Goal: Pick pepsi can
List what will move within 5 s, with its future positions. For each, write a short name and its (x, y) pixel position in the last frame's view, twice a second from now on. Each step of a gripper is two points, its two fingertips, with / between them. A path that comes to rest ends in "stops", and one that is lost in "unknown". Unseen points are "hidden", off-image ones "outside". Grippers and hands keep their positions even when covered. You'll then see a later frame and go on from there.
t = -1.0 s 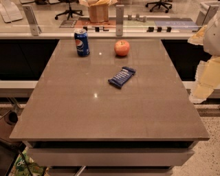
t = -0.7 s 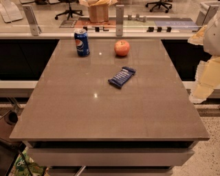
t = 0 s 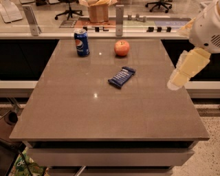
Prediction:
robot gripper: (170, 86)/(177, 32) (147, 80)/(164, 31) (122, 74)/(149, 33) (107, 66)/(136, 34) (100, 60)/(129, 35) (98, 55)/(123, 34) (95, 50)/(116, 32) (89, 49)/(112, 32) (85, 49)/(107, 32) (81, 48)/(101, 31) (78, 47)/(96, 30)

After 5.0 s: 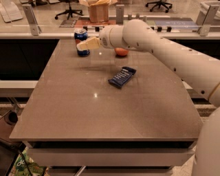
blue Pepsi can: (82, 43) (82, 43) (82, 43) (82, 43) (81, 43) (81, 43) (80, 43) (79, 42) (79, 39) (77, 32) (76, 26)
robot gripper: (78, 47)/(96, 30) (74, 46)/(90, 30) (70, 45)/(86, 30) (70, 44)/(83, 31) (73, 42)/(79, 35) (73, 41)/(78, 35) (72, 41)/(77, 35) (72, 40)/(77, 34) (71, 38)/(76, 31) (69, 31)/(74, 25) (68, 25)/(73, 19)

